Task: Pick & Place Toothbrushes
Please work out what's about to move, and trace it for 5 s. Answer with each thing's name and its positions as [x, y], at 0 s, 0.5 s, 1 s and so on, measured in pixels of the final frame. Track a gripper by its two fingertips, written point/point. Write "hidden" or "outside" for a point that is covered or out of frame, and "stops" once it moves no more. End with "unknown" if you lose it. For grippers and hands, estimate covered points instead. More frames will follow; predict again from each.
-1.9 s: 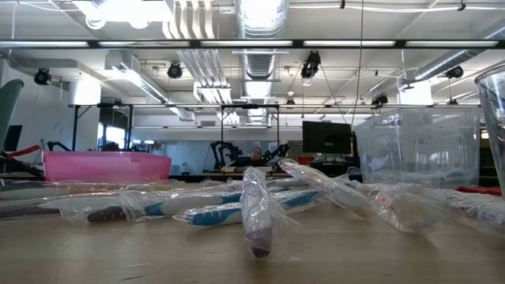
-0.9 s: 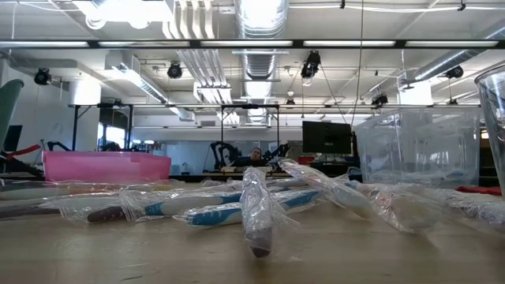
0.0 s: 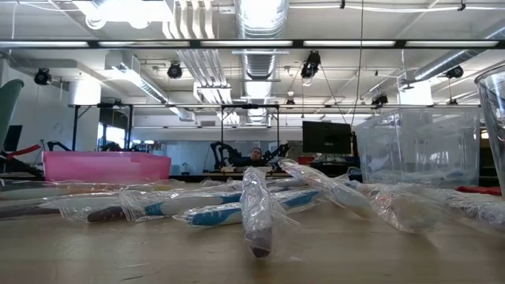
clear plastic cup: [497, 130] [497, 130] [499, 120] [501, 108] [503, 99] [503, 99] [503, 99] [503, 103] [503, 109] stops
robot's right gripper: outside outside/[364, 3] [425, 96]/[425, 96] outside outside [497, 72]/[496, 72] outside outside outside outside outside

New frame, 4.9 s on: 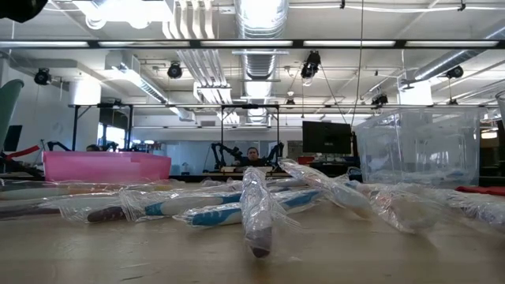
robot's right gripper: outside outside outside [490, 101]/[490, 101] outside [490, 84]/[490, 84] outside outside [418, 28]/[417, 28] [423, 82]/[421, 82] [457, 95]/[420, 96]

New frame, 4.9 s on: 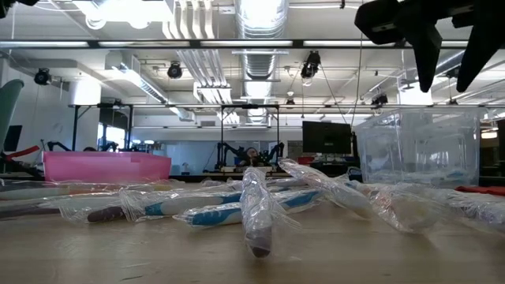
wrapped purple toothbrush: [461, 205] [461, 205] [461, 205] [462, 207] [457, 207] [423, 137] [382, 50] [415, 21] [466, 8] hidden hidden
robot's right gripper: [458, 91]/[428, 92] [464, 138]/[410, 136] [490, 176]/[434, 173] [488, 208]/[434, 201] [479, 219]/[466, 217] [491, 195]/[486, 194] [390, 53]/[387, 54] [410, 5]/[411, 7] outside outside outside

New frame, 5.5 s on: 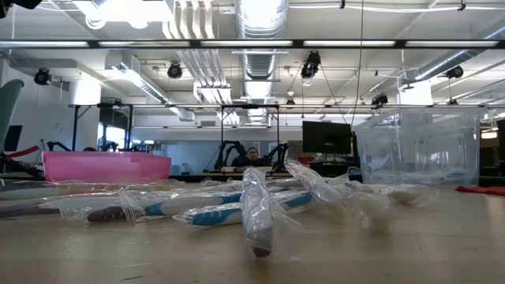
robot's right gripper: outside outside outside outside outside outside outside [424, 36]/[427, 39] [348, 44]/[354, 51] [319, 79]/[335, 85] [311, 121]/[340, 127]

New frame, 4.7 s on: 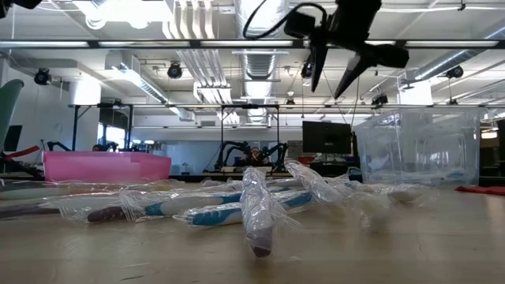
wrapped blue toothbrush: [330, 181] [330, 181] [330, 181] [330, 181] [330, 181] [330, 181] [328, 161] [326, 133] [331, 76] [346, 49] [378, 67]
robot's right gripper: [315, 92]/[335, 99] [312, 139]/[346, 143] [304, 156]/[334, 161] [306, 176]/[333, 180] [314, 197]/[338, 198] [323, 197]/[332, 197] [328, 192]/[331, 192] [328, 139]/[330, 139] [330, 80]/[332, 81] [349, 50]/[351, 51] [380, 71]/[382, 71]

